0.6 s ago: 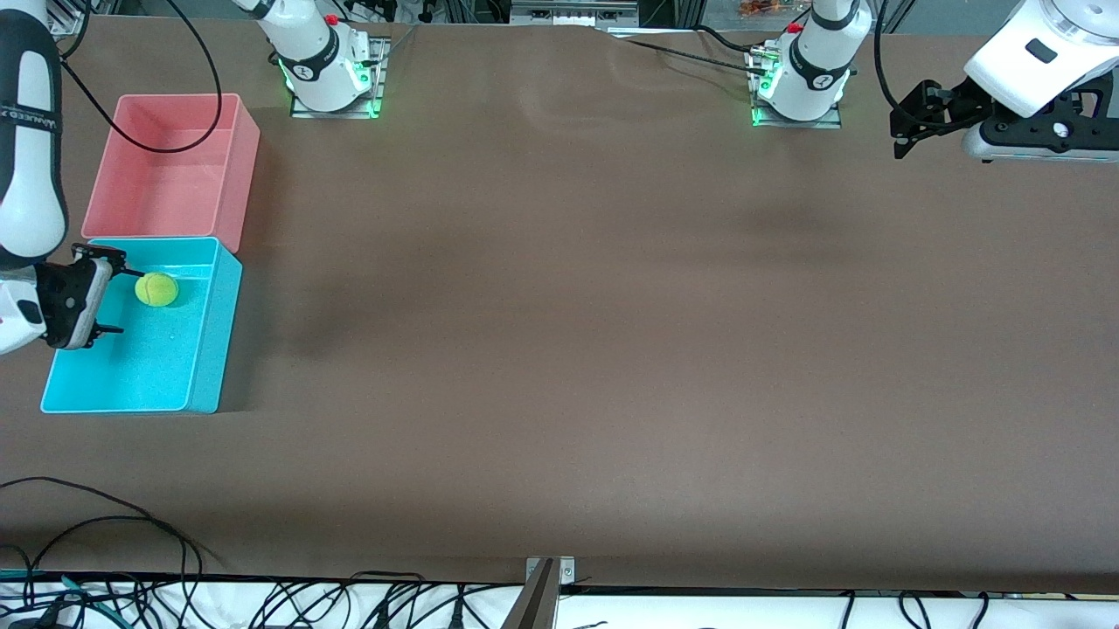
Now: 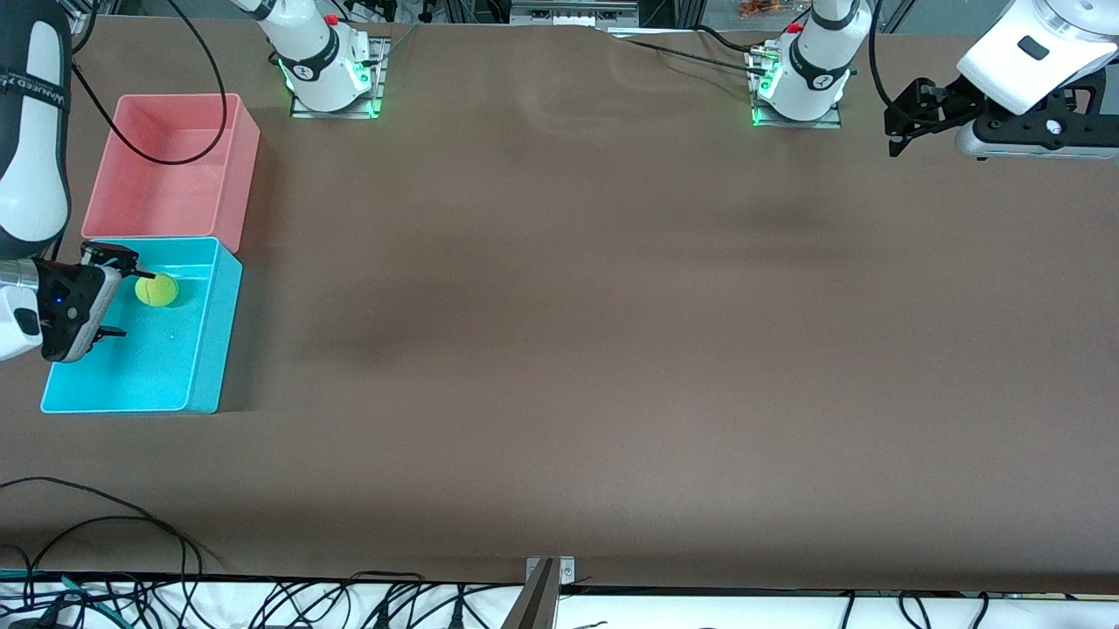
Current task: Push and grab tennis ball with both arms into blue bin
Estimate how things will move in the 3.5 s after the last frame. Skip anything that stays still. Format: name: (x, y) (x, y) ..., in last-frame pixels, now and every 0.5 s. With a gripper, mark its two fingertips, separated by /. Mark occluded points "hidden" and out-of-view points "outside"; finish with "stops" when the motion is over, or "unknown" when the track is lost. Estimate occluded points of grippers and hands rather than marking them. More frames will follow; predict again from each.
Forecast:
robot's right gripper: (122, 328)/(148, 276) (96, 300)/(142, 253) (94, 243)/(154, 211) (77, 228)/(144, 222) (65, 197)/(131, 201) (53, 189)/(118, 198) (39, 208)/(105, 217) (45, 209)/(112, 217)

